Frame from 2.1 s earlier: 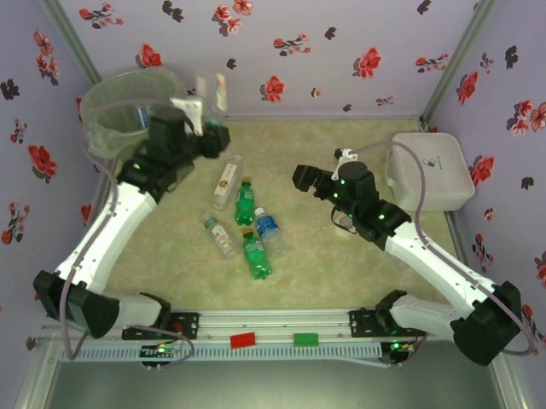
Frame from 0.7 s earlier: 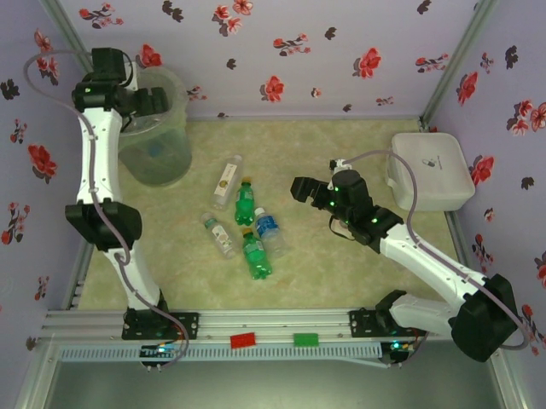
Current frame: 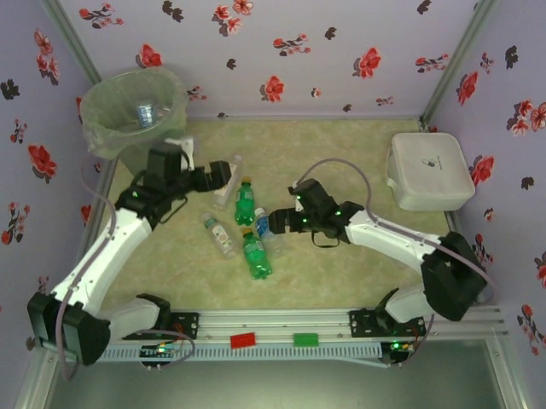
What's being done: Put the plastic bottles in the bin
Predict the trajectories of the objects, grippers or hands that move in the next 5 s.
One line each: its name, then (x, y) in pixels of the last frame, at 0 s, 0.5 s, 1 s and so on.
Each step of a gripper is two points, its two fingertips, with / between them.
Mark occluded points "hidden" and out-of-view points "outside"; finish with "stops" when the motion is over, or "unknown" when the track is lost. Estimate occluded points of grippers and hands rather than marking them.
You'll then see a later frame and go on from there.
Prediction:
blue-label water bottle: (269, 233) (270, 233) (272, 230) (278, 209) (282, 183) (280, 181) (279, 183) (249, 165) (181, 116) (125, 81) (130, 94)
robot's left gripper: (197, 170)/(225, 167) (204, 210)/(226, 199) (206, 208)/(228, 198) (228, 208)/(249, 200) (268, 200)/(291, 201) (276, 201)/(294, 202) (278, 201)/(292, 202) (261, 190)/(276, 191) (182, 107)/(202, 107) (119, 101)/(140, 97) (123, 113)/(144, 107)
robot's right gripper: (273, 222)/(299, 219) (257, 233)/(279, 224) (263, 233)/(282, 224) (269, 203)/(285, 201) (272, 181)/(285, 185) (273, 180)/(284, 185) (273, 179)/(294, 187) (298, 174)/(323, 182) (299, 185)/(324, 192) (299, 185)/(324, 192) (305, 186)/(330, 194)

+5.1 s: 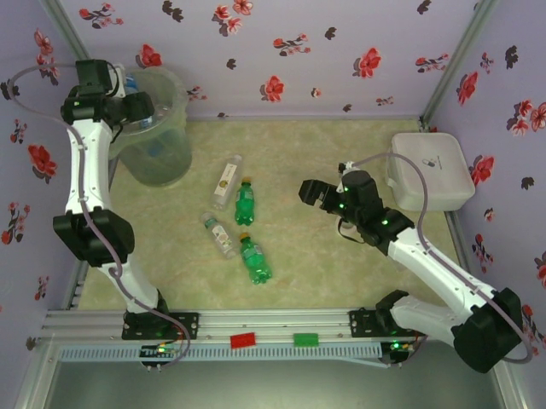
blue-label water bottle: (132, 97) (134, 121) hidden (133, 124) stops
green bottle with silver label: (254, 259) (254, 259) (254, 259) (254, 259) (254, 259) (254, 259) (256, 249) (262, 222) (268, 195) (253, 187) (243, 183)
robot's left gripper: (122, 113)/(145, 106) (107, 103)/(141, 92) (175, 128)/(206, 124) (208, 202)/(234, 197) (196, 208)/(222, 202) (193, 210)/(220, 203) (195, 200)/(220, 192) (201, 189)/(224, 180) (225, 178)/(246, 170) (236, 180)/(256, 172) (239, 181)/(252, 175)
robot's right gripper: (305, 186)/(331, 194) (306, 188)/(332, 196) (295, 207)/(322, 210) (272, 243)/(300, 237) (260, 271)/(287, 255) (250, 276)/(271, 261) (254, 274)/(268, 264) (263, 247)/(278, 238) (262, 214)/(277, 205) (245, 203)/(259, 193) (239, 203)/(253, 193)

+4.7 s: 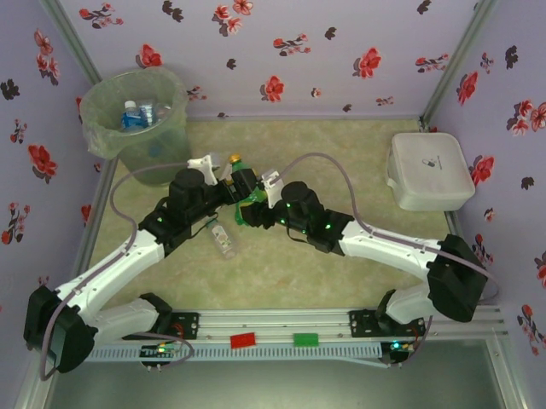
green bottle with silver label: (247, 184) (241, 182) (235, 170) (173, 105) (127, 97) (139, 110) (143, 113) stops
robot's left gripper: (237, 182)/(256, 173) (238, 180)/(250, 175) (227, 164)/(240, 159) (158, 94)/(175, 88) (114, 98)/(130, 90) (111, 104)/(139, 87) (136, 134)/(166, 121) (191, 229)/(218, 214) (207, 243)/(234, 228) (208, 252)/(232, 236) (207, 251)/(224, 240)
robot's right gripper: (243, 204)/(256, 194) (237, 203)/(250, 193) (237, 204)/(261, 186) (265, 200)/(294, 186) (282, 202)/(313, 191) (287, 205)/(318, 195) (288, 204)/(318, 197) (286, 208)/(316, 202) (274, 211)/(301, 203) (280, 213)/(307, 206) (283, 212)/(310, 205)

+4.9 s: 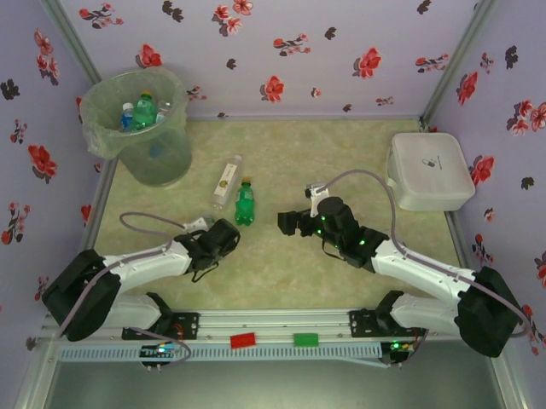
small clear bottle with green-white label: (218, 235) (206, 227) (175, 161) (143, 96) (124, 97) (115, 119) (112, 118) stops
robot's left gripper: (208, 252)/(226, 239) (198, 242)/(214, 233) (167, 172)/(187, 165) (134, 106)/(156, 101) (111, 109)/(129, 102) (104, 116)/(135, 103) (133, 120)/(165, 110) (208, 187)/(233, 182) (232, 208)/(257, 208) (240, 209)/(261, 210) (241, 210)/(259, 211)
robot's right gripper: (282, 212)/(309, 205) (284, 211)/(311, 204) (283, 211)/(309, 204) (284, 209)/(310, 202) (291, 209)/(318, 203) (292, 210)/(320, 204) (288, 214)/(316, 210) (289, 202)/(316, 204) (306, 194)/(330, 201) (313, 198)/(337, 205) (316, 197)/(339, 205)

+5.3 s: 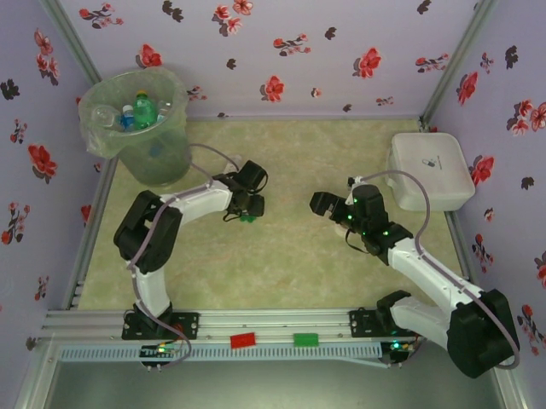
green bottle with yellow cap: (247, 199) (226, 136) (158, 81) (157, 93) (157, 92) (157, 91) (157, 91) (157, 91) (157, 91) hidden hidden
tall clear bottle with white label: (227, 181) (227, 181) (227, 181) (227, 181) (227, 181) (227, 181) (227, 181) (225, 181) (222, 181) (196, 143) (163, 94)
robot's left gripper: (243, 208)/(257, 208) (220, 148)/(238, 150) (145, 89)/(166, 91) (147, 100)/(165, 100) (133, 100)/(169, 98) (159, 118)/(195, 116) (206, 172)/(236, 174) (208, 174)/(235, 178) (214, 185)/(231, 187) (212, 168)/(227, 170) (163, 96)/(182, 96)
robot's right gripper: (315, 197)/(339, 206) (304, 195)/(323, 202) (300, 194)/(318, 201) (303, 192)/(321, 199) (304, 194)/(322, 201) (305, 194)/(323, 201) (309, 193)/(329, 203) (318, 192)/(339, 202) (320, 196)/(341, 205) (319, 193)/(340, 203) (313, 190)/(333, 199)

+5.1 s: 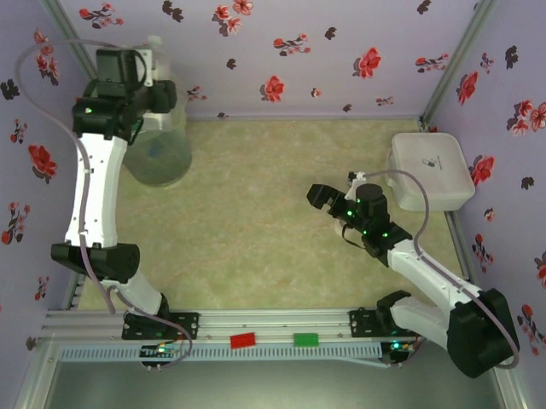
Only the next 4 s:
tall clear bottle with white label: (156, 84) (96, 87) (116, 96) (125, 104) stops
robot's left gripper: (149, 91)/(168, 90) (89, 96)/(107, 90) (106, 101)/(121, 93) (107, 101)/(135, 87) (98, 82)/(132, 68) (165, 167)/(196, 163) (153, 205)/(184, 199) (151, 201)/(182, 198) (150, 200)/(181, 198)
robot's right gripper: (311, 188)/(331, 197) (299, 175)/(317, 181) (293, 177)/(312, 183) (293, 180)/(312, 186) (297, 183)/(320, 188) (342, 186)/(374, 188) (368, 200)/(399, 205) (369, 190)/(399, 196) (371, 187)/(400, 194)

